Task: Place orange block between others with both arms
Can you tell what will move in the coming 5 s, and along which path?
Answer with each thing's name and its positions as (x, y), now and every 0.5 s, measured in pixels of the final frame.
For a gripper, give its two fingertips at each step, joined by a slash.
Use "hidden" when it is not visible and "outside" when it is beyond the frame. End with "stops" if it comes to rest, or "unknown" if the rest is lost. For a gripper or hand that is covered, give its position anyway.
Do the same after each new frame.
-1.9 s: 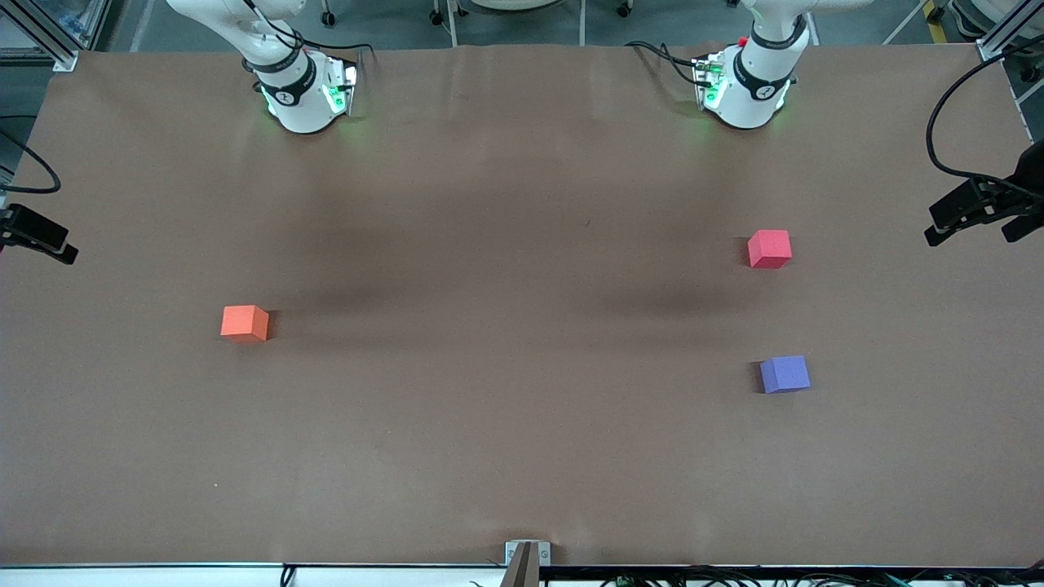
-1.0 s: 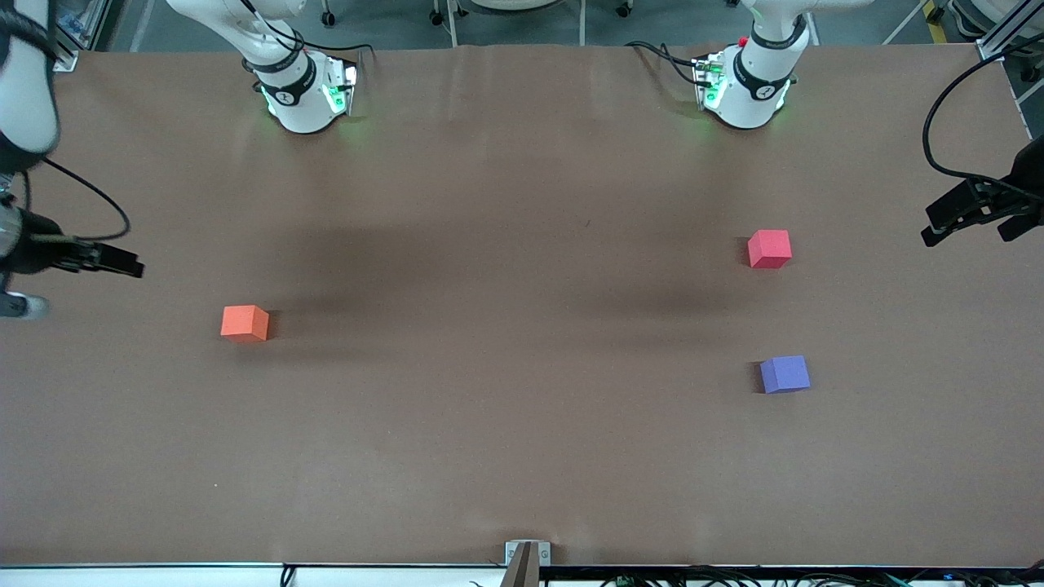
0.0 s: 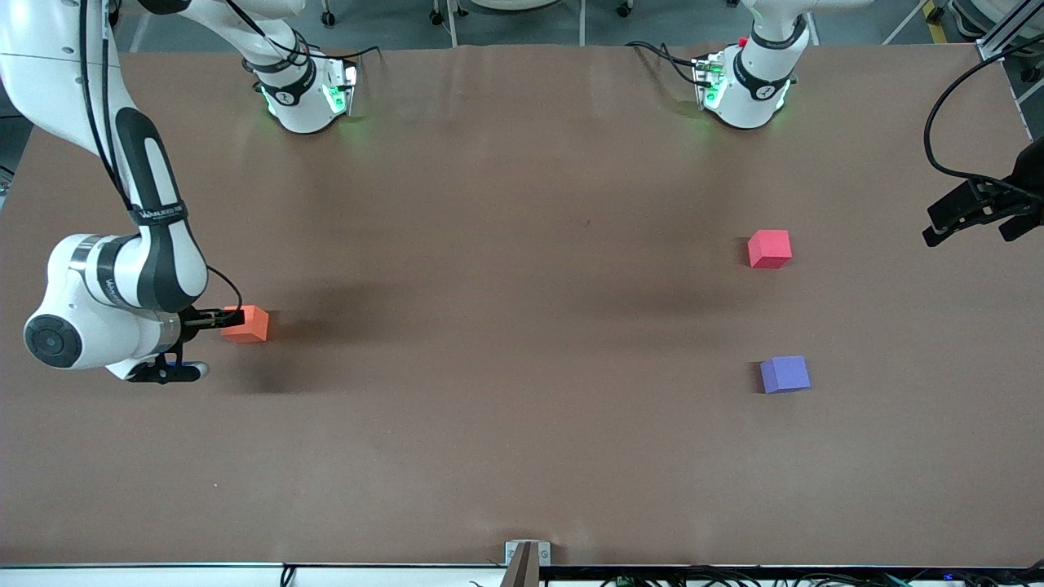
orange block: (245, 323) (245, 323) (245, 323) (247, 326) (260, 344) (417, 332) (492, 336) (524, 309) stops
robot's left gripper: (930, 241)/(1001, 236) (930, 241)/(1001, 236) (930, 241)/(1001, 236) (930, 241)/(1001, 235) (931, 241)/(1002, 235) (932, 241)/(1003, 235) (932, 241)/(1002, 236) (926, 243)/(995, 237) (922, 246)/(991, 240) (886, 252)/(950, 248) (748, 289)/(804, 284)
robot's right gripper: (195, 315)/(239, 314) (206, 316)/(249, 315) (214, 322)/(256, 320) (224, 322)/(257, 321) (238, 343)/(266, 341) (409, 343)/(434, 324) (489, 344)/(497, 317) (523, 321)/(524, 295) (528, 320)/(527, 292) (495, 331)/(500, 288) (323, 398)/(367, 361)

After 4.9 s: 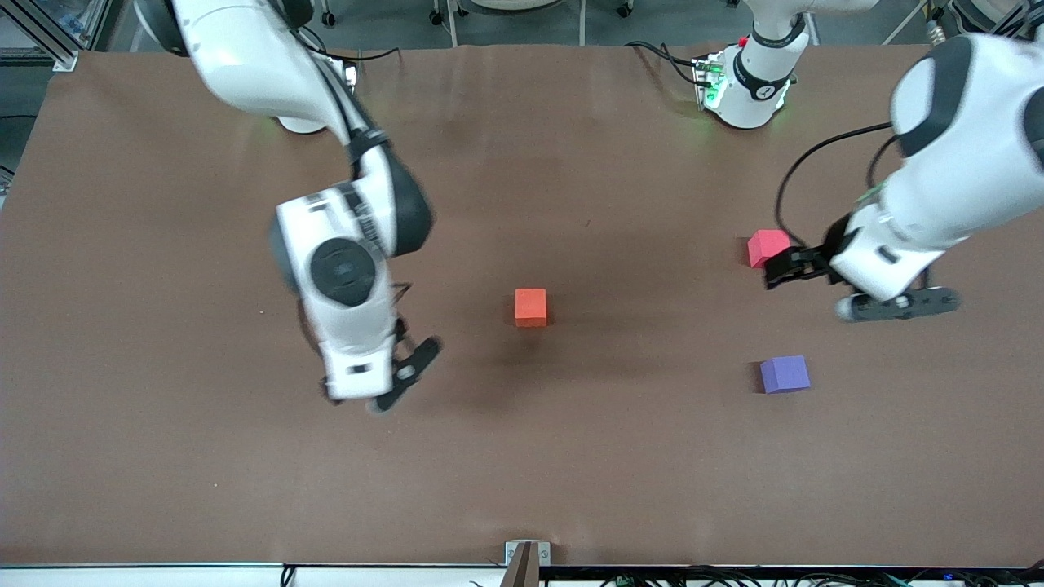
orange block: (530, 307) (530, 307) (530, 307) (530, 307) (530, 307) hidden hidden (724, 342) (745, 335) (765, 325) (767, 319)
robot's left gripper: (769, 284)/(827, 279) (616, 311)/(666, 302) (524, 311)/(569, 302) (513, 303)/(556, 298) (509, 310)/(549, 305) (520, 316)/(544, 312) (599, 338)/(626, 333) (683, 349)/(709, 344) (737, 337)/(763, 333) (762, 328)/(788, 324) (754, 319)/(778, 316)
robot's right gripper: (349, 391)/(387, 350) (230, 374)/(290, 370) (99, 352)/(163, 365) (22, 307)/(86, 320) (5, 298)/(68, 305) (8, 283)/(73, 288) (30, 262)/(94, 266) (32, 265)/(97, 270) (42, 263)/(107, 268) (39, 253)/(105, 258) (40, 248)/(108, 251)

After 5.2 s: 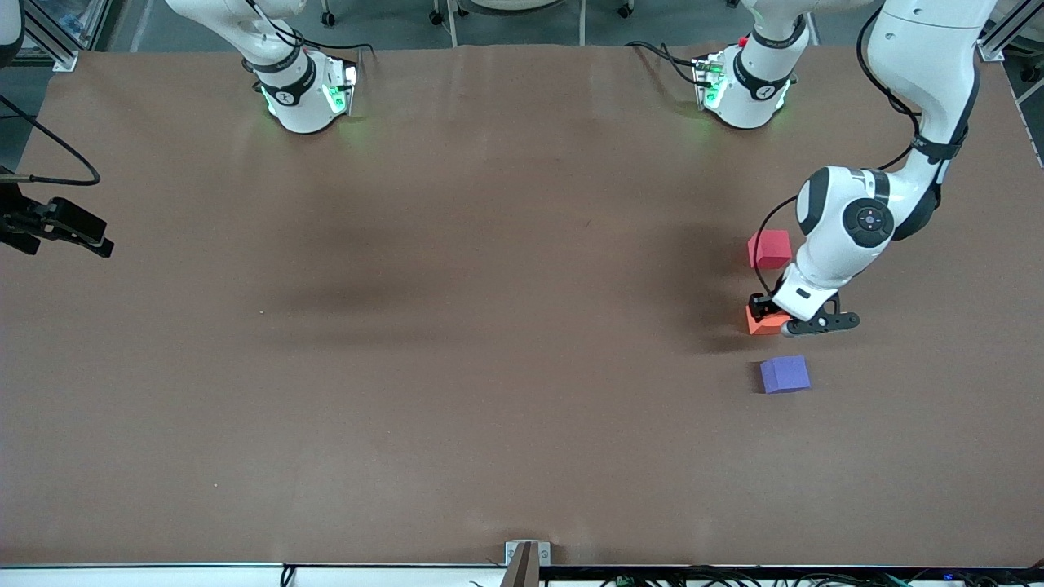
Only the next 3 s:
robot's left gripper: (758, 319)/(782, 316) (770, 320)/(794, 317) (764, 319)/(788, 317) (756, 317)/(792, 313) (784, 315)/(832, 311) (838, 309)/(897, 302) (893, 296)/(961, 286)

